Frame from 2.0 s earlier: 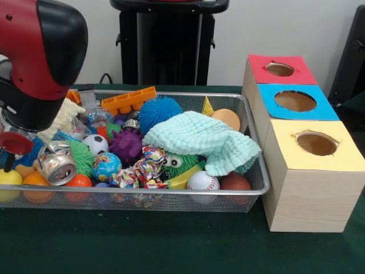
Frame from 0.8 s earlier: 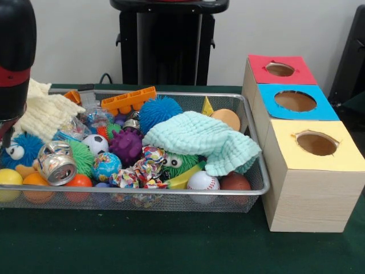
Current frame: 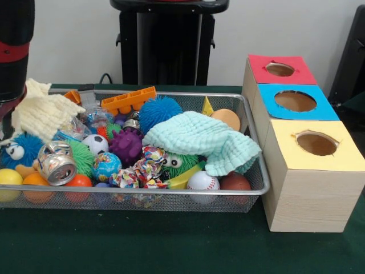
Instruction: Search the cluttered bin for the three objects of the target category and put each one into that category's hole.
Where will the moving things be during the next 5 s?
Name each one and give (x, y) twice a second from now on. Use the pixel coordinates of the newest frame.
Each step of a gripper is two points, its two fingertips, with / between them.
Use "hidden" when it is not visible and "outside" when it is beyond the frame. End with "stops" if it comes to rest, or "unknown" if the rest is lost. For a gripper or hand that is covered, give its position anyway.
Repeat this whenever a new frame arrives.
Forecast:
blue puffer ball with eyes: (23, 152) (23, 152) (23, 152) (22, 153) (20, 154) (18, 155) (17, 157) (17, 157) (18, 156) (22, 152) (23, 152)
gripper: (3, 137)/outside (22, 138)/(11, 152) (35, 146)/(25, 161) (46, 154)/(37, 169) (41, 158)/(31, 174) (36, 162)/(26, 177) (37, 165)/(27, 180) (32, 174)/(32, 174) (32, 173)/(32, 173) (25, 155)/(25, 155) (6, 133)/(6, 133)

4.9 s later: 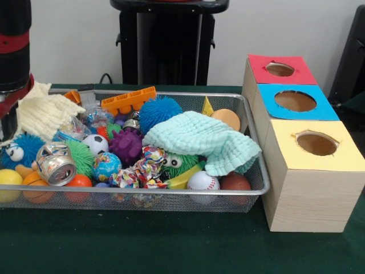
gripper: (13, 138)/(13, 138) (8, 135)/(8, 135) (22, 143)/(22, 143) (37, 144)/(30, 155) (42, 146)/(33, 161) (40, 156)/(30, 171) (41, 160)/(31, 175) (40, 160)/(29, 175) (41, 161)/(30, 176) stops

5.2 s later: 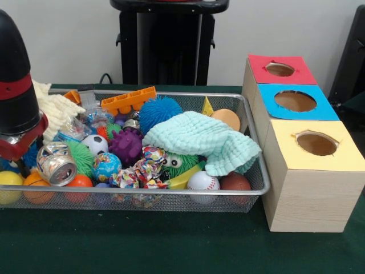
small brown plush monkey: (33, 174) (34, 176) (34, 177) (34, 177) (34, 178) (34, 178) (34, 177) (35, 172) (37, 165) (35, 141) (34, 120)
blue puffer ball with eyes: (19, 158) (19, 160) (19, 161) (19, 163) (19, 164) (19, 164) (19, 163) (18, 161) (17, 156) (16, 138) (16, 117)
gripper: (41, 166)/(30, 180) (42, 169)/(32, 184) (43, 174)/(33, 188) (43, 174)/(32, 189) (38, 181)/(34, 186) (37, 182)/(35, 185) (37, 178)/(34, 182) (38, 173)/(35, 176) (39, 164)/(36, 167) (35, 135)/(33, 138) (33, 115)/(31, 118)

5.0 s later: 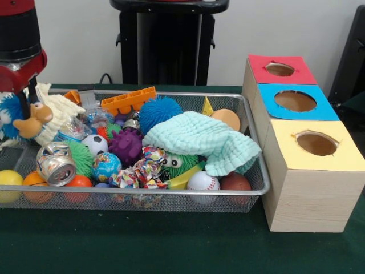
small brown plush monkey: (34, 120) (59, 92) (100, 62) (150, 43) (200, 41) (214, 45) (224, 48) (240, 49) (242, 48) (247, 56) (249, 65)
blue puffer ball with eyes: (16, 117) (42, 89) (81, 61) (126, 45) (172, 43) (184, 46) (194, 49) (211, 50) (213, 49) (219, 57) (222, 67)
gripper: (33, 116)/(30, 119) (54, 89)/(52, 92) (97, 53)/(96, 55) (152, 33)/(152, 35) (199, 34)/(200, 36) (209, 38)/(210, 40) (218, 41)/(220, 43) (238, 43)/(239, 44) (237, 41)/(239, 43) (242, 47)/(243, 49) (245, 60)/(247, 61)

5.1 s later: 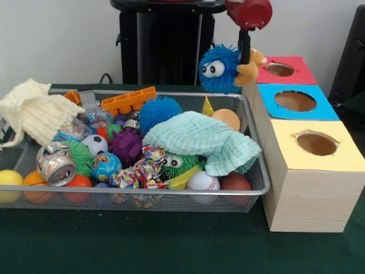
small brown plush monkey: (250, 67) (233, 68) (216, 97) (225, 149) (240, 168) (244, 179) stops
blue puffer ball with eyes: (222, 69) (204, 69) (190, 98) (187, 152) (179, 165) (176, 167) stops
gripper: (245, 61)/(247, 63) (231, 62)/(232, 64) (204, 58)/(205, 60) (202, 54)/(208, 61) (203, 53)/(208, 59) (202, 51)/(203, 57) (199, 49)/(197, 55) (205, 59)/(200, 65) (217, 84)/(212, 90) (230, 111)/(225, 119) (231, 124)/(226, 132)

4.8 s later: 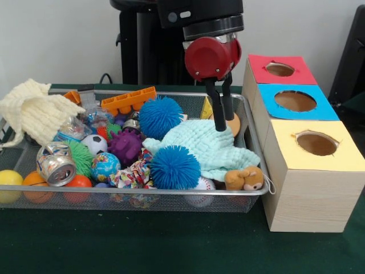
gripper: (230, 120)/(226, 128) (232, 129)/(227, 136) (230, 140)/(224, 148) (232, 151)/(226, 161) (231, 157)/(227, 167) (231, 162)/(228, 172) (237, 164)/(234, 175) (242, 167)/(239, 178) (260, 167)/(260, 178) (259, 169)/(259, 180) (246, 174)/(246, 185)

